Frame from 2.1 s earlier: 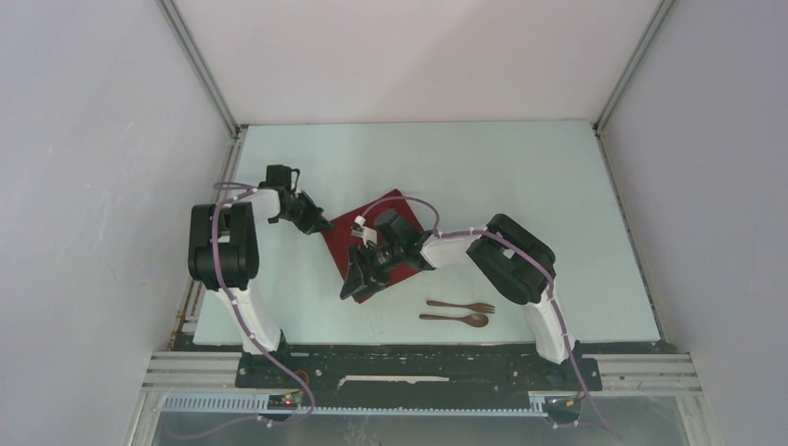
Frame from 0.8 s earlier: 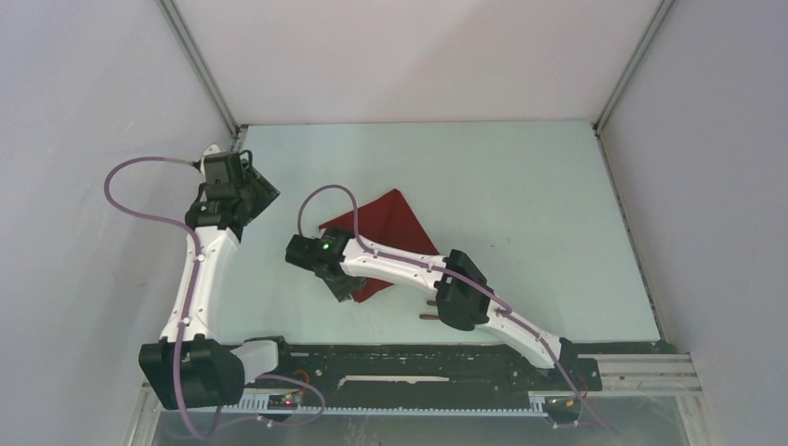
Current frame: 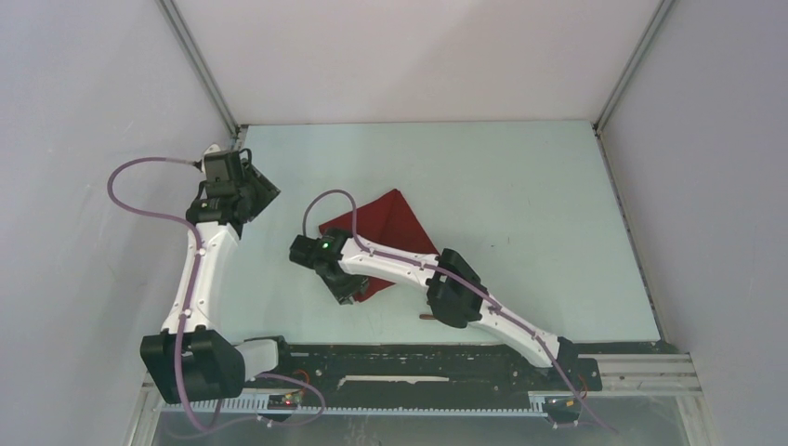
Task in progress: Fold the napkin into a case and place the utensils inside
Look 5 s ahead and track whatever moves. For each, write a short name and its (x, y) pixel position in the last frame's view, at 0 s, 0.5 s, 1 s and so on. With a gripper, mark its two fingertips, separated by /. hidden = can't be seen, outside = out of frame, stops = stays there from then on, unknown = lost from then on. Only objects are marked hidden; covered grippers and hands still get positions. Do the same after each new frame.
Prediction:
dark red napkin: (380, 244) (380, 244) (380, 242) (379, 238) (380, 237) (380, 237) (378, 237) (374, 238) (316, 256) (273, 267) (318, 265)
robot's left gripper: (262, 202)/(274, 189) (261, 201)/(274, 189) (274, 215)/(288, 197) (303, 255)/(311, 230) (318, 249)/(326, 229) (322, 238)/(326, 223) (324, 232)/(327, 223) (323, 227)/(323, 227) (253, 213)/(253, 213) (297, 199)/(297, 199) (354, 209)/(354, 209)
robot's right gripper: (354, 298)/(364, 291) (356, 295)/(363, 290) (361, 289)/(361, 289) (353, 269)/(353, 269) (357, 271)/(357, 271) (358, 265)/(358, 265) (358, 265)/(358, 265) (358, 268)/(358, 268) (290, 295)/(290, 295) (321, 272)/(321, 272) (373, 279)/(373, 279)

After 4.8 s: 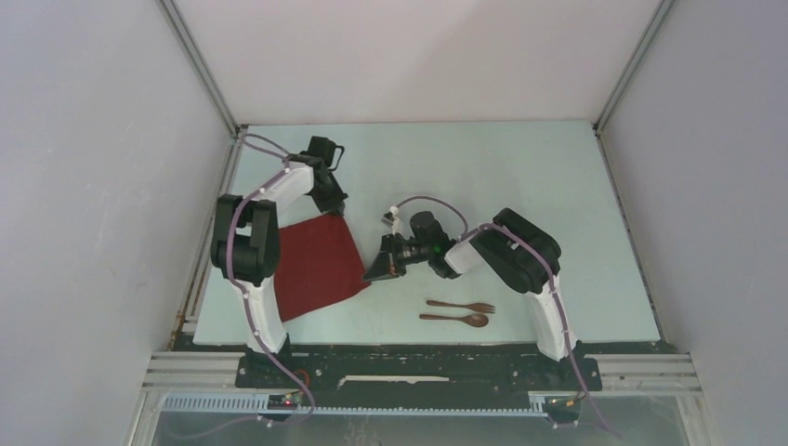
dark red napkin: (315, 267) (325, 261) (334, 255) (338, 254) stops
robot's left gripper: (340, 212)/(340, 212) (363, 186)/(376, 180) (332, 202)/(351, 196) (325, 237)/(345, 232) (315, 230)/(328, 221) (304, 209)/(304, 209) (297, 215)/(297, 215) (295, 215)/(295, 214) (297, 214)/(299, 210) (289, 222)/(296, 212) (303, 226)/(317, 216)
robot's right gripper: (362, 280)/(362, 280) (387, 284)/(397, 286) (385, 281)/(397, 282) (387, 279)/(390, 279) (391, 281)/(396, 281) (357, 224)/(377, 226) (339, 208)/(353, 214) (361, 207)/(376, 214) (345, 195)/(361, 201) (368, 210)/(390, 213) (388, 276)/(409, 280)

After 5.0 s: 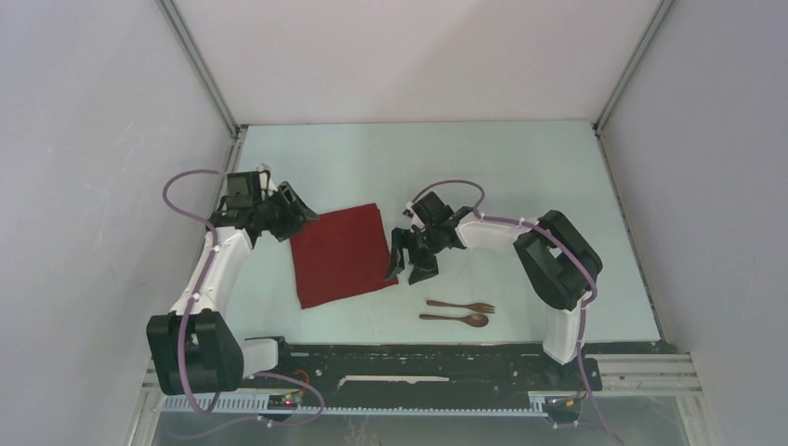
dark red napkin: (342, 255) (342, 255) (342, 255) (367, 251) (384, 248) stops
robot's left gripper: (303, 227)/(317, 216) (304, 233)/(318, 223) (307, 231)/(322, 221) (312, 230)/(326, 220) (320, 231)/(332, 220) (312, 237)/(325, 226) (306, 246)/(319, 234) (306, 245)/(319, 234) (307, 246)/(320, 235) (310, 246)/(323, 235) (327, 241)/(332, 234)
robot's right gripper: (388, 276)/(409, 280) (392, 274)/(399, 275) (391, 278)/(393, 279) (426, 258)/(426, 258) (451, 240)/(471, 241) (367, 293)/(374, 286) (369, 300)/(374, 293) (368, 298)/(373, 292) (370, 295)/(370, 295) (374, 298)/(374, 298) (372, 301)/(372, 301)

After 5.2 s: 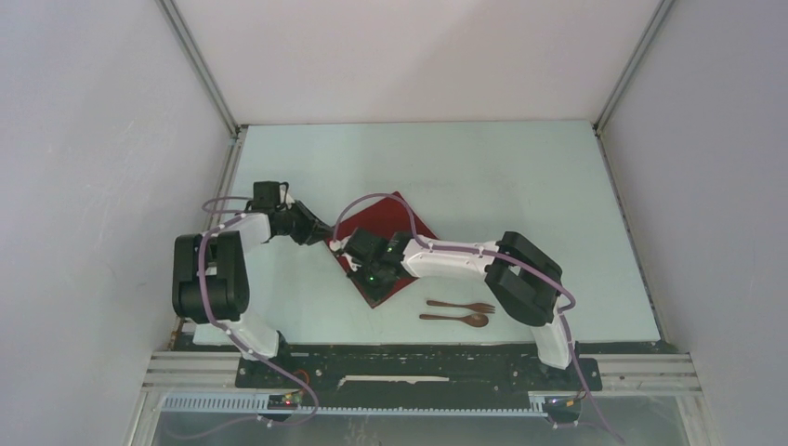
robot's left gripper: (332, 234)/(334, 231) (333, 232)/(333, 232) (323, 229)/(329, 221) (300, 211)/(309, 200) (302, 220)/(312, 209) (303, 219)/(313, 207) (305, 217)/(314, 206) (312, 251)/(323, 231) (321, 248)/(328, 225) (328, 245)/(334, 225) (330, 242)/(334, 226)
robot's right gripper: (372, 302)/(372, 302) (373, 274)/(389, 268) (351, 294)/(371, 277) (362, 301)/(377, 288) (365, 304)/(379, 292) (368, 302)/(379, 292) (378, 292)/(378, 292) (374, 290)/(374, 290) (378, 280)/(378, 280) (378, 266)/(378, 266) (378, 261)/(378, 261)

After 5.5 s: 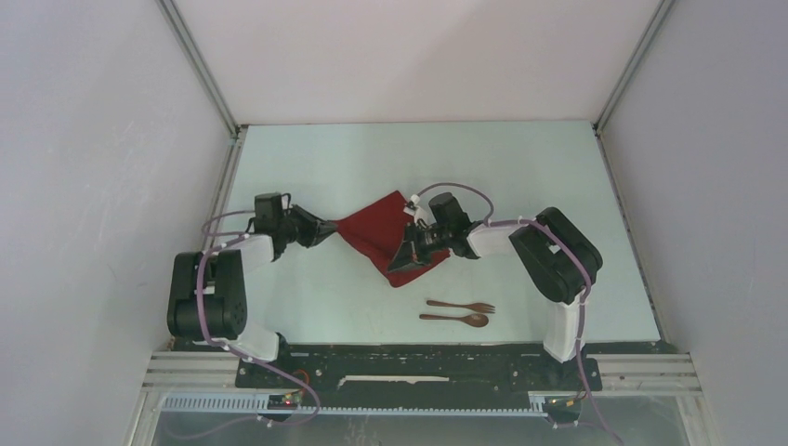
robot's left gripper: (336, 228)/(336, 226) (362, 213)/(362, 213) (376, 207)/(376, 207) (376, 211)/(376, 211) (377, 213)/(377, 213) (379, 212)/(379, 212) (379, 212)/(385, 206) (368, 184)/(368, 184) (372, 205)/(372, 205) stops
robot's right gripper: (389, 269)/(389, 269) (400, 274)/(400, 274) (408, 270)/(408, 270) (412, 269)/(412, 269) (419, 265)/(429, 267) (375, 246)/(387, 246) (373, 252)/(382, 254) (374, 248)/(384, 252) (371, 247)/(382, 251) (351, 228)/(362, 232) (356, 242)/(366, 246)

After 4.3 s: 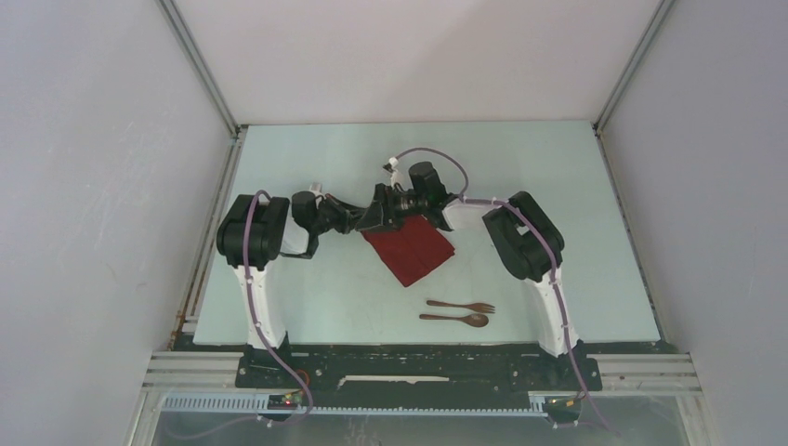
dark red napkin: (404, 238) (404, 238) (404, 238) (404, 238) (404, 238) (403, 239) (402, 240) (400, 243) (391, 251) stops
robot's left gripper: (371, 210)/(371, 210) (371, 211)/(371, 211) (371, 211)/(371, 211) (371, 211)/(371, 211) (371, 211)/(371, 211) (363, 191)/(370, 180) (371, 216)/(385, 209) (367, 239)/(377, 236) (401, 269)/(426, 272) (412, 282)/(433, 289) (413, 288)/(426, 292)
robot's right gripper: (356, 228)/(366, 231) (350, 233)/(361, 237) (366, 254)/(376, 259) (382, 273)/(392, 277) (390, 279)/(400, 280) (436, 238)/(455, 239) (446, 240)/(458, 245) (437, 261)/(437, 261) (446, 246)/(457, 255) (474, 245)/(487, 255) (471, 248)/(485, 257)

